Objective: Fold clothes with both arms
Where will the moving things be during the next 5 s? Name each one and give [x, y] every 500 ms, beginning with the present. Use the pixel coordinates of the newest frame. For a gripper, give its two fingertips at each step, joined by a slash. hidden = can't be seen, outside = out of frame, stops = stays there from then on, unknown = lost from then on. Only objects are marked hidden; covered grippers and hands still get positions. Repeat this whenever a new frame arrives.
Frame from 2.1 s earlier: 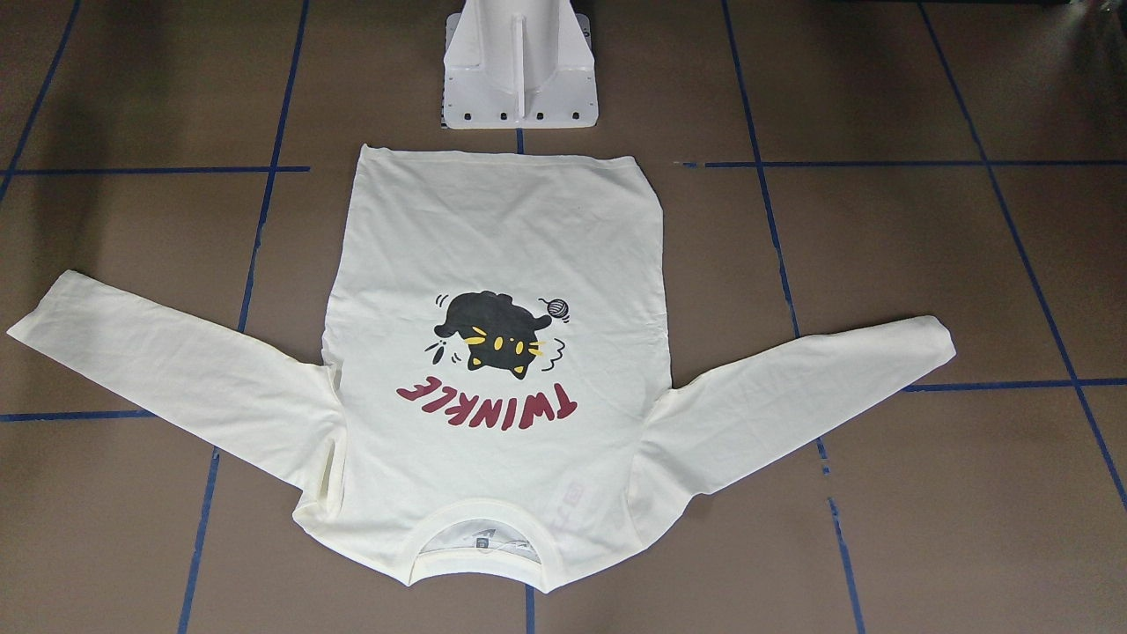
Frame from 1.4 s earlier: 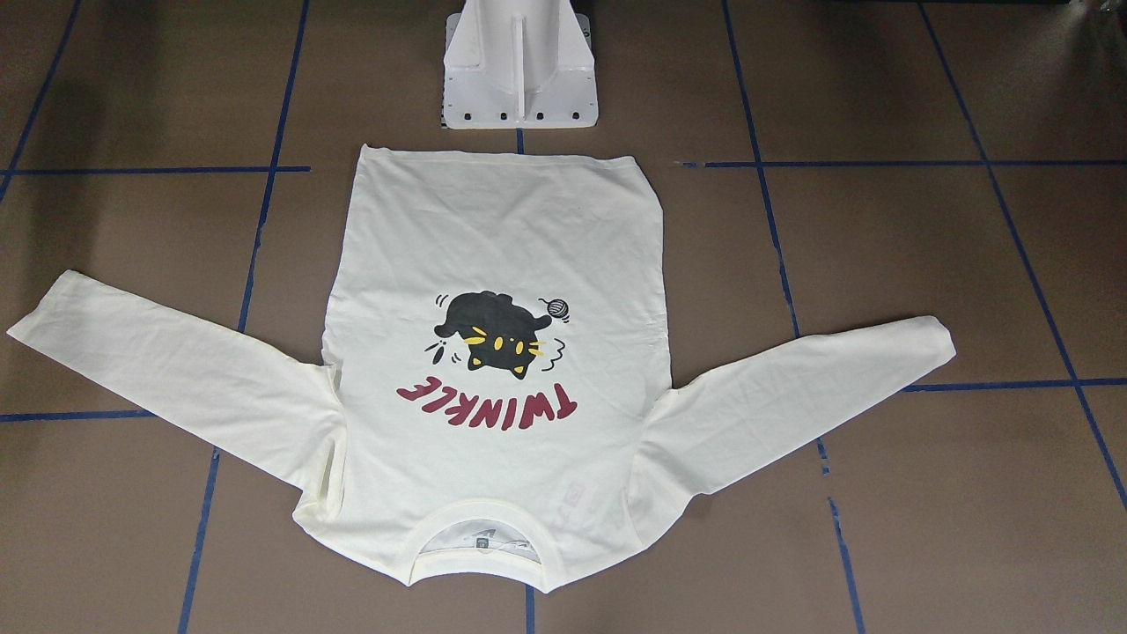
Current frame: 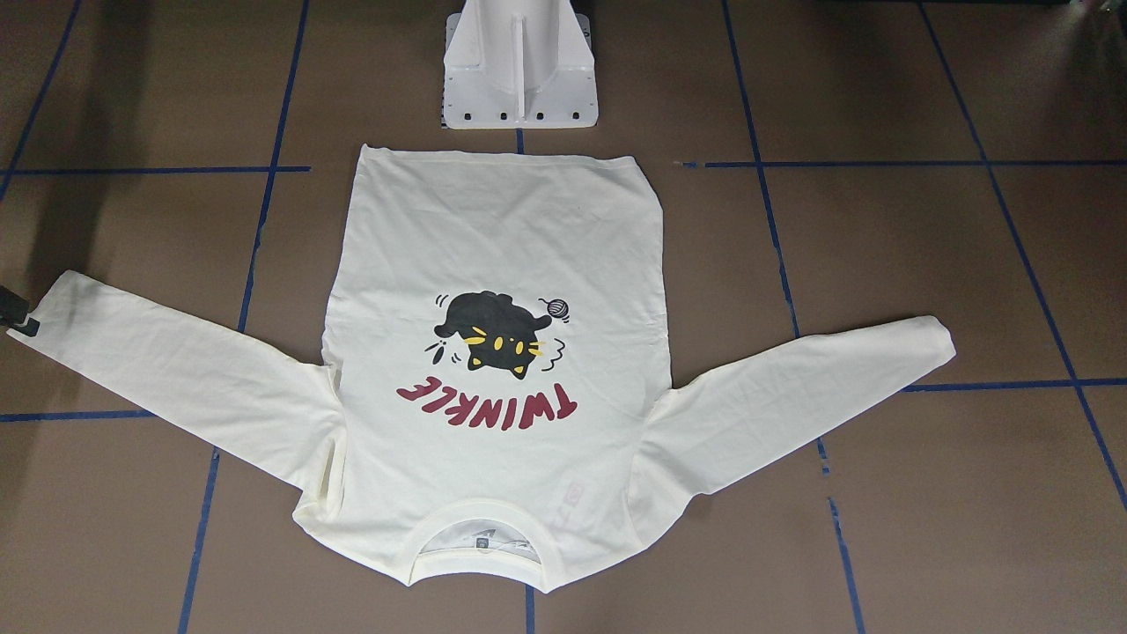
white long-sleeve shirt with cat print: [493, 373] [493, 373] [493, 373] [494, 373] [504, 373] [518, 373] [532, 373] stops
robot's left gripper: outside outside outside outside outside outside outside outside outside outside/[1093, 231] [1046, 327]/[992, 318]
robot's right gripper: [36, 330]/outside [37, 337]/outside [31, 335]/[3, 335] [23, 336]/[22, 336] [95, 335]/[94, 335] [344, 332]/[343, 332] [594, 327]/[594, 327] [673, 335]/[672, 335] [685, 360]/[682, 360] [740, 357]/[694, 354] [656, 352]/[585, 345]

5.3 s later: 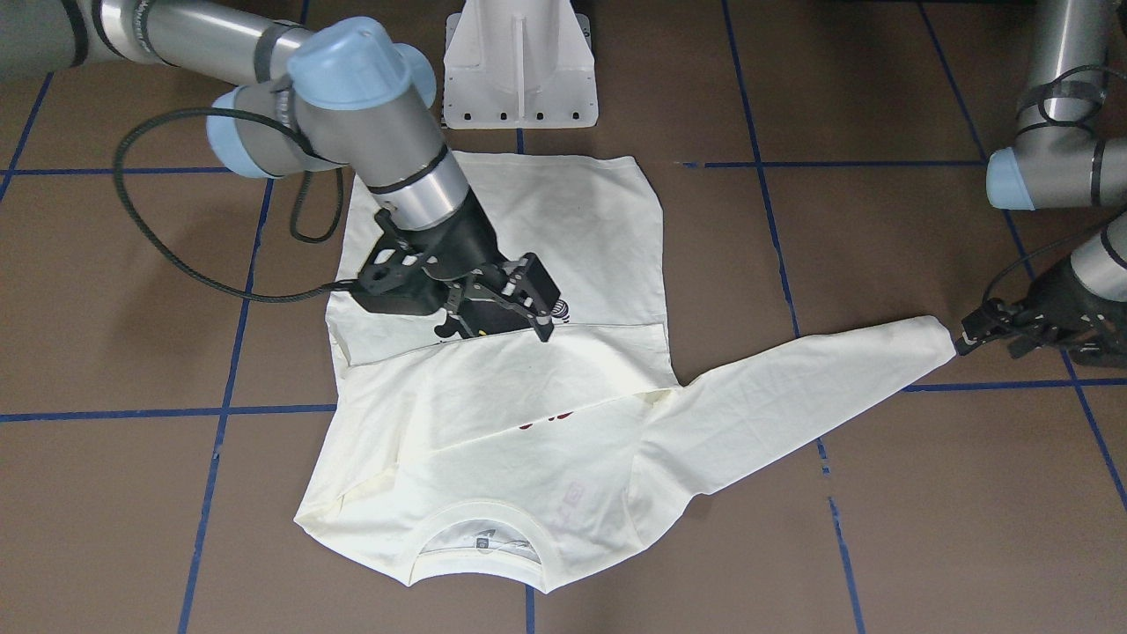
white long-sleeve shirt with cat print: [535, 373] [535, 373] [535, 373] [533, 373] [527, 373] [516, 373] [504, 373] [493, 373] stops
robot's left gripper: [1013, 354]/[961, 349] [975, 362]/[934, 360] [948, 360]/[926, 359] [917, 351]/[916, 351] [848, 343]/[847, 343] [628, 344]/[627, 344] [398, 332]/[397, 332] [331, 315]/[329, 315] [347, 319]/[307, 313] [537, 294]/[503, 287] [625, 278]/[596, 271]
robot's right gripper: [554, 339]/[488, 334] [505, 317]/[442, 316] [505, 315]/[442, 314] [506, 313]/[444, 312] [436, 318]/[373, 319] [307, 319]/[244, 323] [183, 303]/[122, 310] [123, 300]/[63, 306] [152, 297]/[93, 303] [312, 260]/[263, 257] [404, 195]/[364, 187]

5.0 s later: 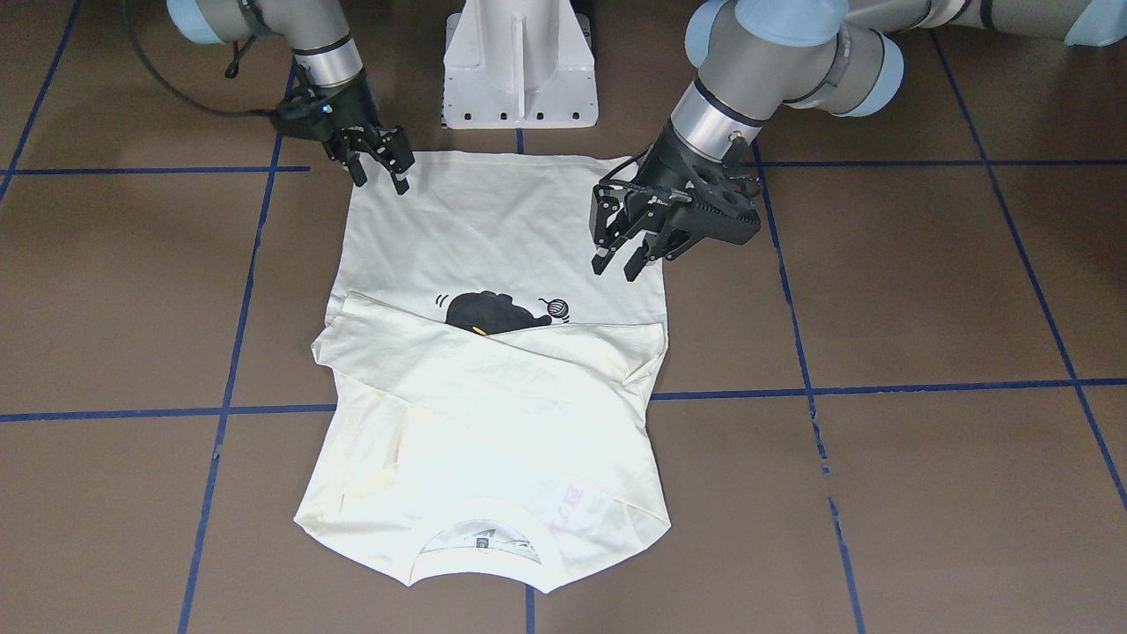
white long-sleeve shirt with cat print: [493, 373] [493, 373] [493, 373] [493, 373] [491, 370] [485, 363] [481, 358] stops
robot's left gripper: [625, 278]/[596, 271] [632, 279]/[599, 272] [633, 281]/[599, 274] [635, 283]/[600, 276] [670, 274]/[632, 269] [683, 221]/[650, 221] [659, 187]/[628, 189] [629, 162]/[602, 164] [612, 159]/[591, 159] [604, 150]/[603, 150] [604, 146]/[604, 146]
robot's right gripper: [404, 195]/[364, 187] [396, 169]/[362, 160] [382, 161]/[349, 150] [373, 161]/[355, 155] [365, 151]/[364, 151] [334, 146]/[333, 146] [326, 149]/[325, 148] [327, 149]/[326, 149] [328, 149]/[327, 148] [333, 146]/[332, 146] [343, 154]/[342, 154]

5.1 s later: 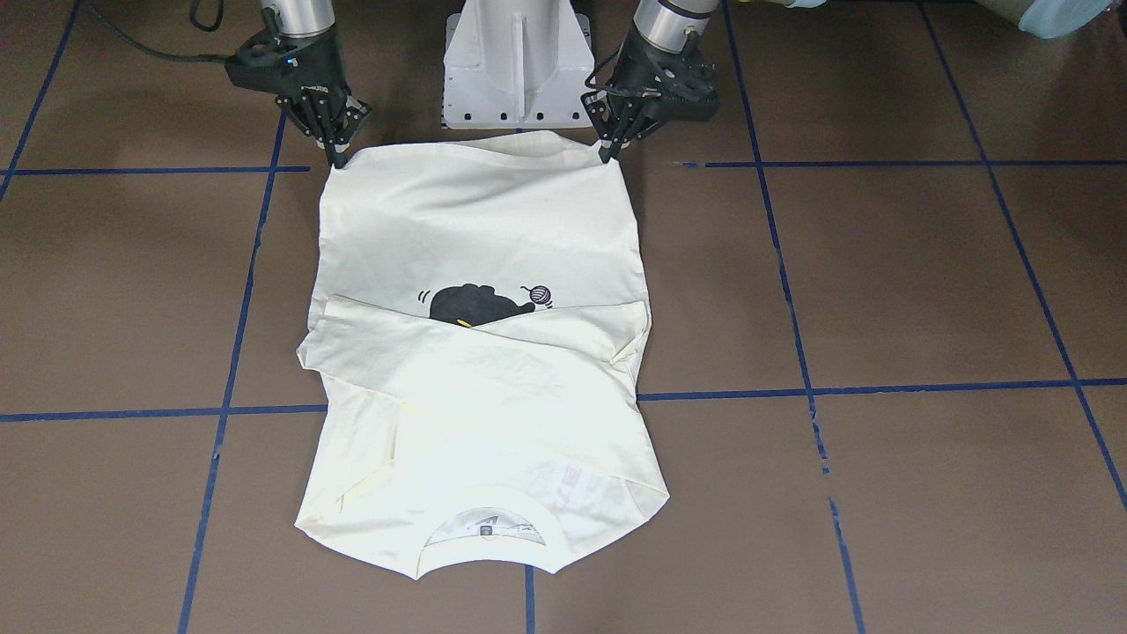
white long-sleeve shirt with cat print: [481, 354] [481, 382] [482, 410] [483, 433] [484, 440] [486, 440] [487, 440] [488, 440] [487, 440] [487, 439] [480, 421]
robot's left gripper: [605, 162]/[605, 162] [615, 282]/[615, 282] [643, 404]/[643, 404] [667, 452]/[666, 452] [671, 474]/[668, 475] [689, 482]/[668, 487] [717, 466]/[691, 470] [718, 452]/[691, 455] stops
robot's right gripper: [341, 169]/[339, 169] [310, 299]/[309, 299] [278, 442]/[276, 441] [279, 490]/[277, 490] [283, 499]/[281, 498] [316, 485]/[296, 477] [340, 390]/[295, 375] [344, 364]/[306, 345] [331, 358]/[298, 341] [323, 345]/[317, 341] [325, 315]/[325, 315]

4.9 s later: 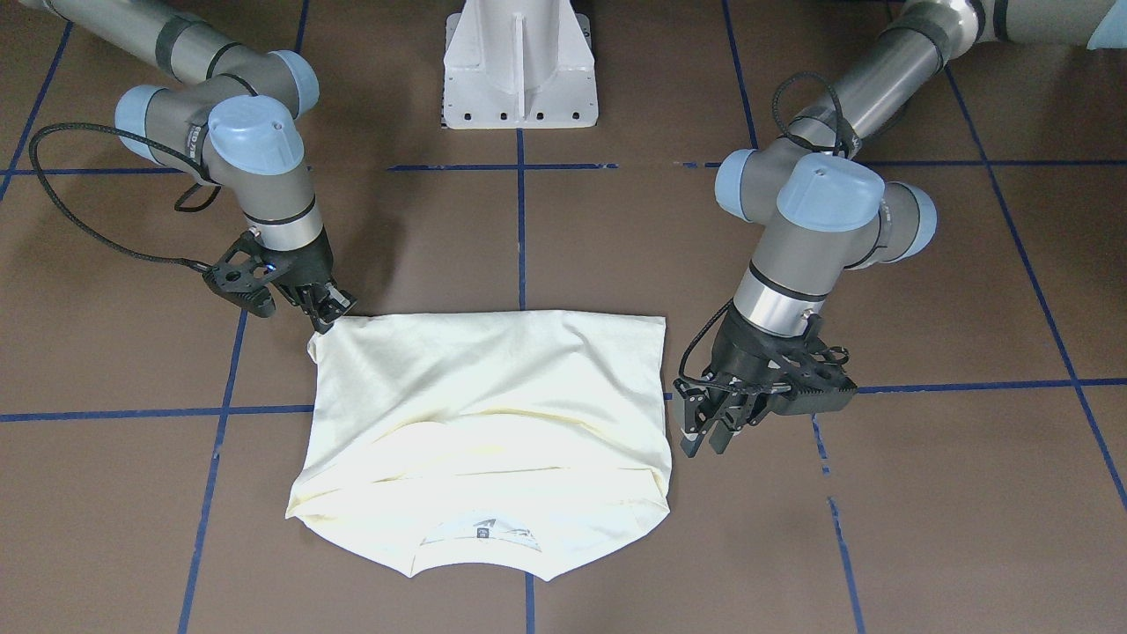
white long-sleeve shirt with cat print: [486, 439] [464, 378] [441, 317] [419, 257] [417, 254] [417, 254] [416, 254] [429, 265] [450, 284] [472, 315] [494, 347]
robot's left gripper: [713, 451]/[686, 454] [706, 445]/[679, 447] [678, 404]/[651, 403] [635, 316]/[610, 318] [610, 288]/[581, 294] [603, 294]/[575, 300] [596, 303]/[578, 308] [594, 314]/[593, 314] [636, 380]/[634, 380] [630, 509]/[628, 509] [608, 485]/[586, 487]
robot's right gripper: [325, 329]/[325, 329] [322, 223]/[322, 223] [382, 82]/[379, 81] [394, 106]/[359, 99] [359, 190]/[310, 177] [346, 210]/[296, 196] [345, 212]/[294, 198] [346, 214]/[296, 199] [347, 214]/[297, 200] [351, 217]/[301, 203] [387, 237]/[336, 224]

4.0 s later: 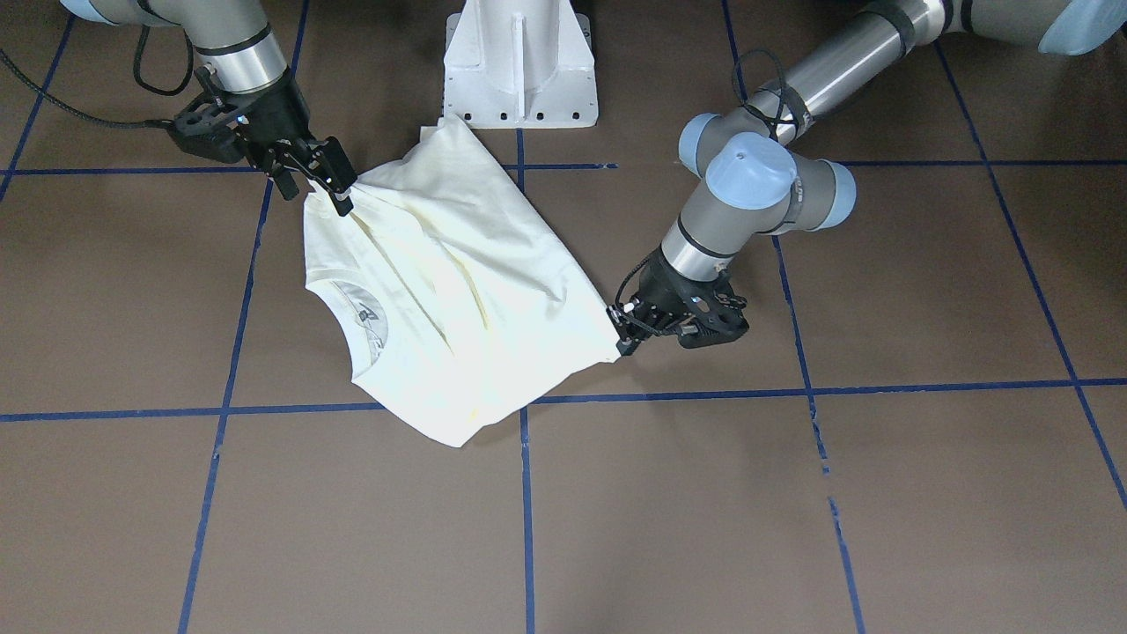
white long-sleeve shirt with cat print: [451, 285] [473, 317] [495, 349] [512, 373] [512, 373] [512, 373] [512, 373] [507, 370] [493, 361] stops
robot's left gripper: [637, 387]/[636, 387] [628, 513]/[627, 514] [611, 477]/[587, 480] [648, 378]/[622, 374] [656, 367]/[631, 363] [659, 367]/[633, 363] [659, 368]/[634, 363] [659, 368]/[634, 363] [658, 367]/[633, 364] [657, 365]/[632, 361] [664, 349]/[640, 344]
robot's right gripper: [347, 214]/[297, 200] [351, 217]/[301, 204] [390, 239]/[339, 226] [452, 268]/[397, 257] [467, 253]/[423, 252] [459, 240]/[433, 242] [439, 241]/[435, 241] [417, 241]/[417, 241] [381, 237]/[379, 237] [411, 227]/[374, 230] [436, 225]/[390, 229]

